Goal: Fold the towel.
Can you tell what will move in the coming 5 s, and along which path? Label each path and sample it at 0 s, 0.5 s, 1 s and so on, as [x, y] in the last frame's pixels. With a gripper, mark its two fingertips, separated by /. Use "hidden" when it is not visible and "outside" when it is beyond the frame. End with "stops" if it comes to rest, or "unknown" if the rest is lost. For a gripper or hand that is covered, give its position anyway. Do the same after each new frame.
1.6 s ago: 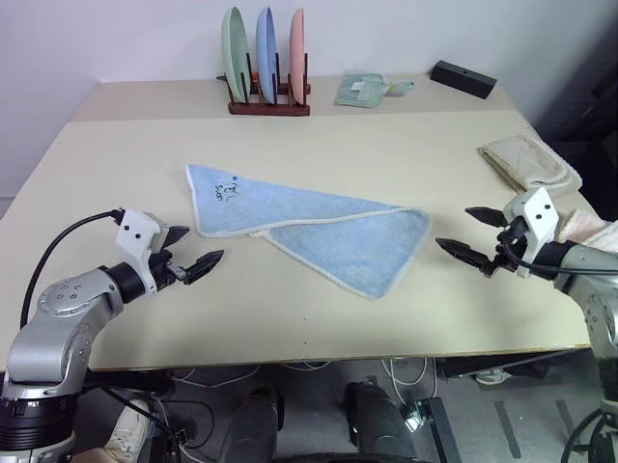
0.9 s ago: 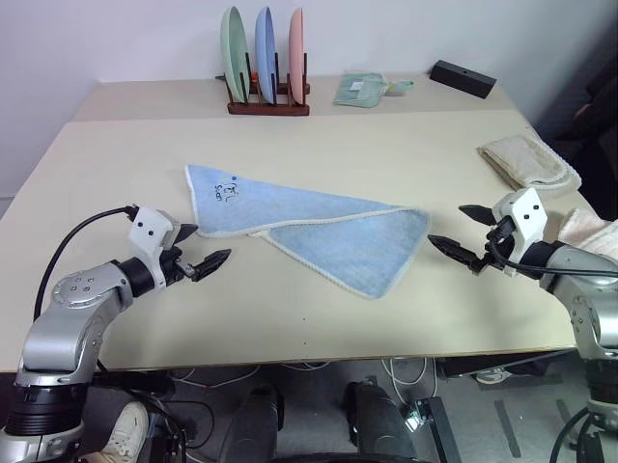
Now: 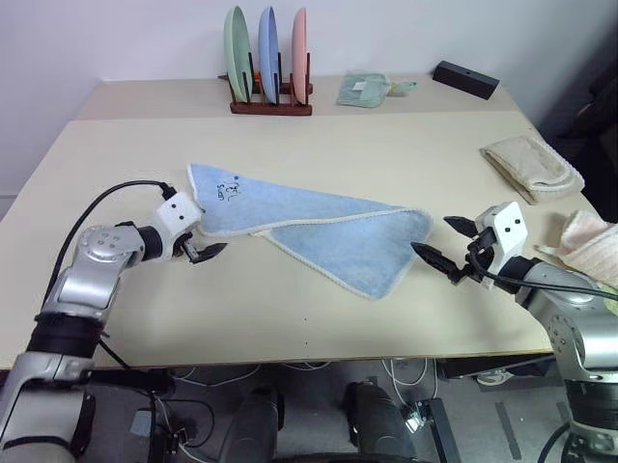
light blue towel: [313, 226] [304, 227] [295, 228] [291, 231] [288, 231] [286, 232] [293, 215] [301, 179] [291, 144] [301, 255] [301, 249]
left gripper: [205, 211]/[228, 243] [202, 221]/[216, 240] [199, 231]/[205, 236] [198, 238]/[202, 241] [198, 244]/[202, 246] [184, 246]/[187, 248] [171, 204]/[174, 206] [163, 148]/[166, 151] [145, 158]/[149, 161] [150, 286]/[155, 293] [170, 247]/[175, 253]
right gripper: [443, 218]/[410, 243] [440, 207]/[409, 238] [436, 197]/[407, 233] [402, 190]/[384, 225] [383, 195]/[380, 211] [380, 205]/[383, 210] [395, 176]/[398, 181] [420, 134]/[422, 140] [439, 147]/[437, 153] [448, 272]/[443, 281] [432, 240]/[428, 248]

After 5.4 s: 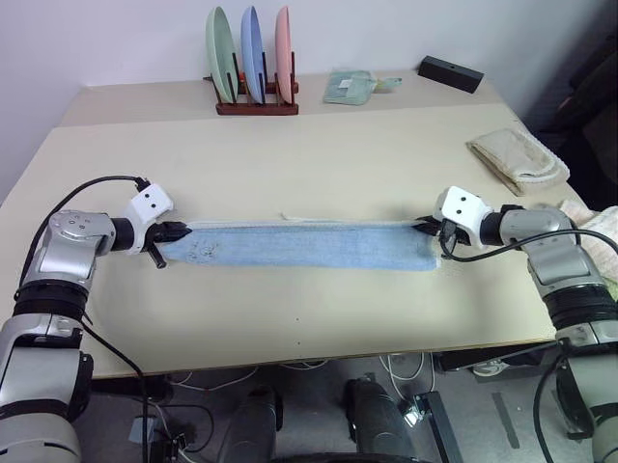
light blue towel: [301, 245] [303, 239] [303, 239] [303, 239] [303, 239] [353, 238] [338, 241] [331, 243] stops
left gripper: [187, 226]/[192, 231] [142, 183]/[170, 199] [146, 166]/[176, 179] [310, 246]/[323, 280] [308, 244]/[323, 275] [304, 239]/[321, 269] [295, 235]/[311, 263] [290, 236]/[308, 264] [283, 242]/[304, 269] [266, 246]/[296, 271] [260, 265]/[274, 268]
right gripper: [415, 220]/[411, 226] [453, 180]/[435, 210] [473, 194]/[438, 220] [408, 277]/[401, 273] [432, 256]/[426, 257] [477, 220]/[472, 222] [387, 230]/[382, 233] [374, 231]/[369, 236] [393, 201]/[385, 212] [389, 193]/[373, 212] [367, 186]/[345, 225]

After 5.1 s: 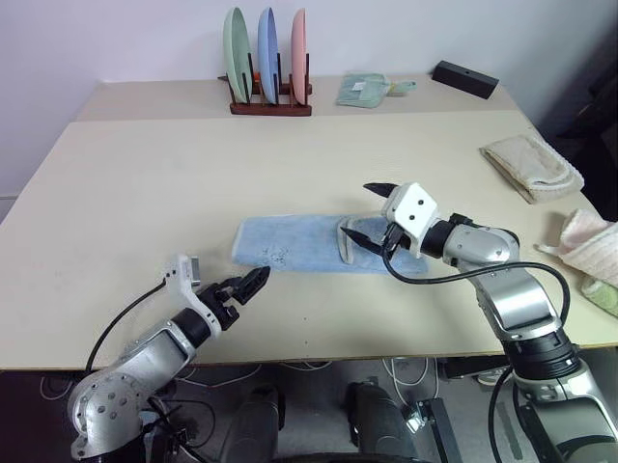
light blue towel: [331, 243] [333, 243] [285, 231] [255, 224] [277, 231] [274, 231] [274, 231] [270, 233] [266, 232] [278, 227] [379, 196]
left gripper: [260, 269]/[269, 267] [245, 246]/[250, 245] [186, 209]/[191, 211] [199, 198]/[204, 199] [292, 233]/[299, 237] [256, 209]/[276, 220] [258, 205]/[263, 207] [249, 228]/[253, 231] [226, 230]/[229, 233] [244, 245]/[248, 248] [274, 217]/[277, 220]
right gripper: [363, 185]/[340, 228] [359, 186]/[336, 229] [358, 187]/[336, 230] [359, 193]/[338, 235] [364, 200]/[342, 240] [358, 201]/[338, 233] [289, 215]/[285, 219] [303, 233]/[293, 242] [320, 224]/[300, 236] [309, 232]/[304, 228] [408, 203]/[405, 199]

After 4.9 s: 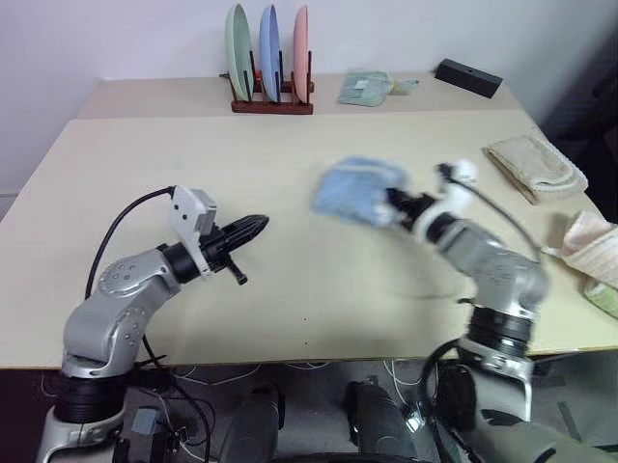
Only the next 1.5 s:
light blue towel: [359, 191] [506, 228] [506, 229] [511, 229]
left gripper: [266, 216]/[268, 219] [327, 221]/[330, 224] [326, 223]/[329, 227] [238, 205]/[241, 208]
right gripper: [389, 194]/[386, 190] [526, 260]/[524, 258] [551, 244]/[554, 229] [452, 187]/[421, 208]

